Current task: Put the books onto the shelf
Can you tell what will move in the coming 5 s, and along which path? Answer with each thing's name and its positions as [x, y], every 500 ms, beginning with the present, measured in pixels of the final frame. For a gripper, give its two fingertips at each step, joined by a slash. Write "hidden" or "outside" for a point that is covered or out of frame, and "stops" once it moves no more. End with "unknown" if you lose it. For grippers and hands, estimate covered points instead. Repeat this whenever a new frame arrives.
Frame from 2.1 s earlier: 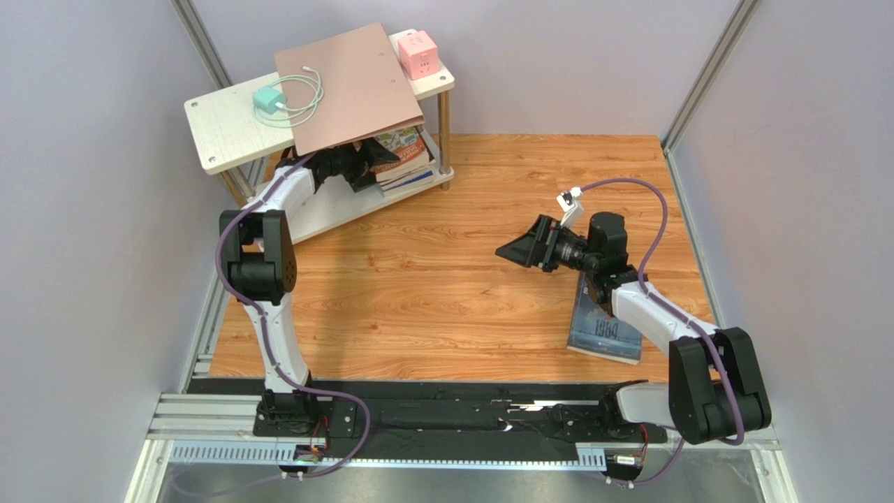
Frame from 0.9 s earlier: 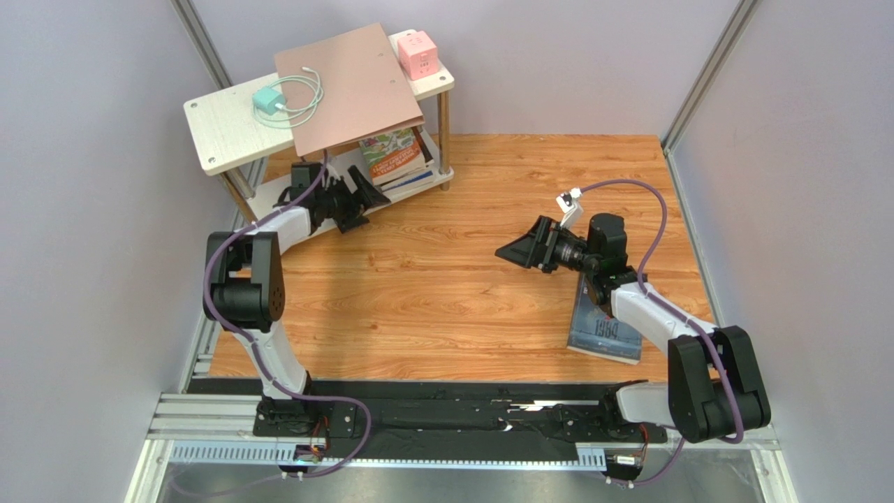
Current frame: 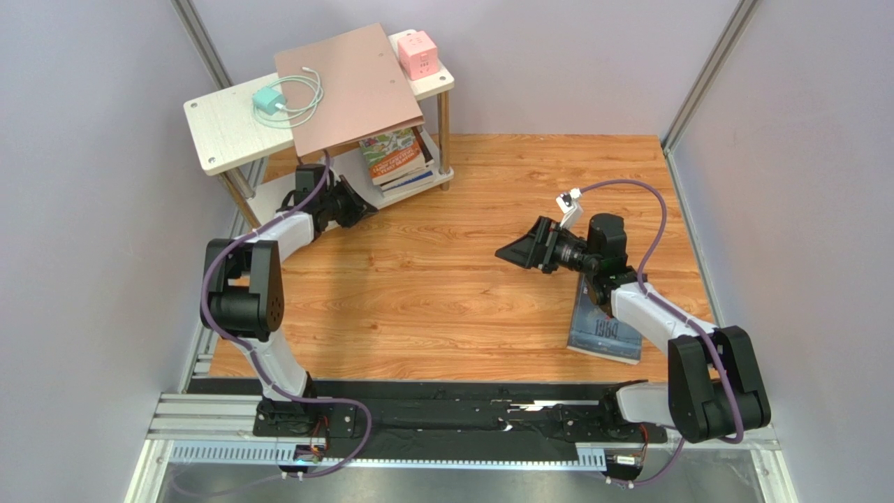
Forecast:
dark blue Nineteen Eighty-Four book: [608, 313] [608, 313] [608, 313] [608, 313] [608, 313] [608, 313] [612, 317] [602, 308] [594, 302] [580, 297] [547, 284]
robot's left gripper: [376, 210]/[376, 210] [367, 194]/[367, 194] [369, 186]/[369, 186] [373, 182]/[373, 182] [384, 207]/[384, 207] [504, 270]/[504, 270] [520, 295]/[520, 295] [516, 300]/[516, 300] stops
robot's right gripper: [496, 251]/[512, 254] [496, 251]/[512, 254] [496, 251]/[512, 254] [496, 252]/[512, 255] [501, 253]/[520, 258] [581, 265]/[610, 291] [612, 286]/[640, 316] [556, 266]/[585, 285] [590, 276]/[624, 298] [587, 291]/[620, 313] [552, 282]/[573, 297]

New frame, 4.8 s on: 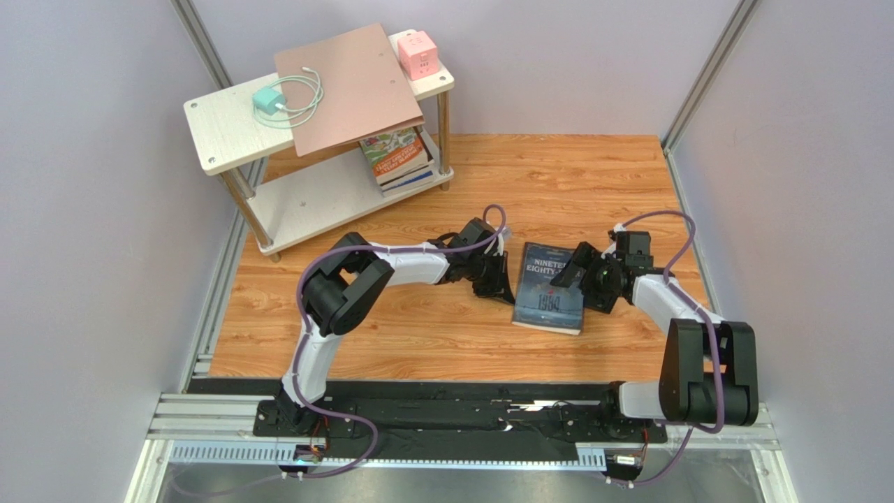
dark blue Nineteen Eighty-Four book: [552, 288] [541, 280] [526, 263] [502, 236] [485, 231] [479, 221] [459, 222] [417, 219] [399, 188] [399, 186] [407, 159]
robot's left gripper: [515, 303]/[515, 303] [511, 303]/[511, 303] [449, 286]/[482, 287] [455, 279]/[479, 280] [475, 281]/[491, 281] [466, 276]/[480, 276] [459, 271]/[462, 271] [418, 260]/[420, 259] [404, 237]/[405, 236] [404, 223]/[404, 221] [409, 194]/[408, 191]
robot's right gripper: [553, 283]/[579, 301] [561, 280]/[561, 280] [548, 263]/[549, 263] [516, 238]/[516, 238] [507, 233]/[508, 233] [501, 226]/[502, 226] [497, 222]/[512, 231] [499, 228]/[517, 236] [497, 233]/[515, 242] [497, 240]/[516, 249] [496, 244]/[515, 253]

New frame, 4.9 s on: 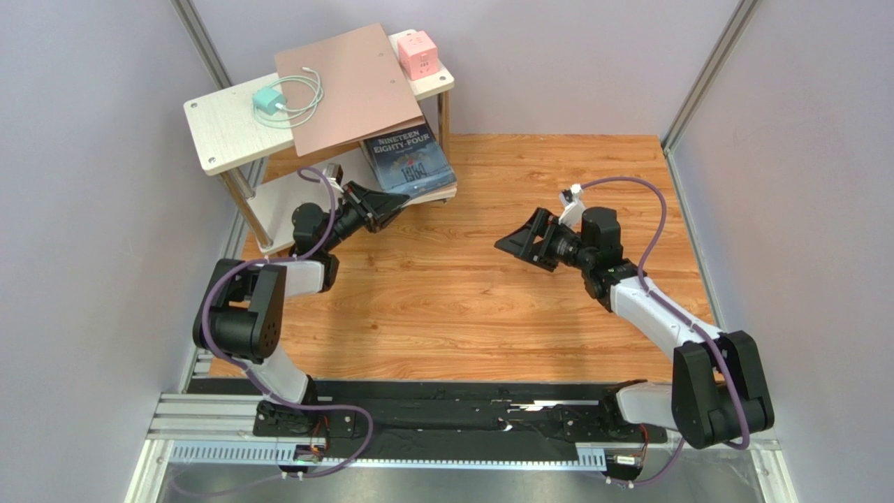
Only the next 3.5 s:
dark blue Nineteen Eighty-Four book: [408, 162] [402, 136] [394, 127] [392, 127] [392, 134] stops
robot's left gripper: [408, 197]/[408, 195] [403, 167]/[402, 165] [392, 151]/[391, 149] [394, 156]/[393, 153] [392, 158]/[384, 138] [392, 167]/[378, 143] [395, 206]/[386, 181] [380, 242]/[407, 231]
robot's right gripper: [496, 243]/[515, 252] [495, 250]/[514, 258] [497, 267]/[517, 276] [497, 269]/[516, 278] [496, 268]/[515, 277] [496, 270]/[515, 279] [499, 272]/[519, 280] [523, 257]/[555, 265]

